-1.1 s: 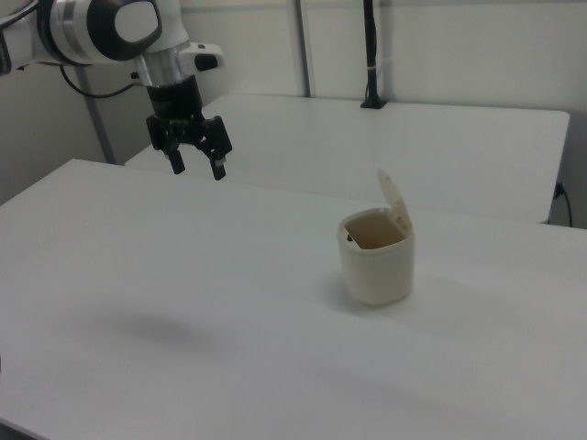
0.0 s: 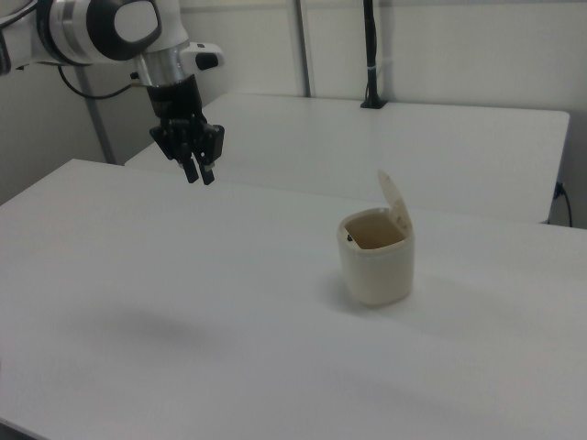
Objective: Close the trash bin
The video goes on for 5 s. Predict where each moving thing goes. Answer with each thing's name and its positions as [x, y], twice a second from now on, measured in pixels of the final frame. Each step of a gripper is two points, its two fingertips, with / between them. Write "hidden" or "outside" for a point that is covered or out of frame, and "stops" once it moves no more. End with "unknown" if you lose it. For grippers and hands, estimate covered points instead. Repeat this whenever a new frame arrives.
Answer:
cream trash bin lid: [395, 203] [395, 203] [395, 203] [395, 203] [395, 203] [393, 206] [386, 212] [380, 220] [377, 226] stops
gripper: [211, 183]/[195, 181] [211, 182]/[210, 182] [294, 181]/[293, 181] [363, 163]/[363, 163] [401, 164]/[401, 164] [404, 180]/[403, 179] [395, 193]/[394, 192] [369, 214]/[368, 214] [363, 230]/[362, 230] [363, 233]/[362, 233] [345, 200]/[344, 200]

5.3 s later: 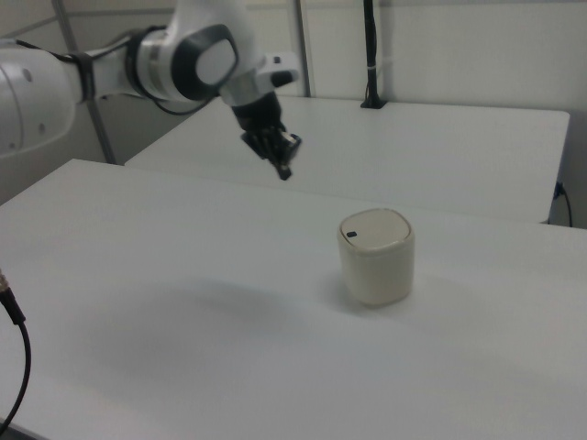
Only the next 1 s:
gripper: [286, 178]/[285, 178] [208, 176]/[207, 175] [202, 184]/[187, 183]

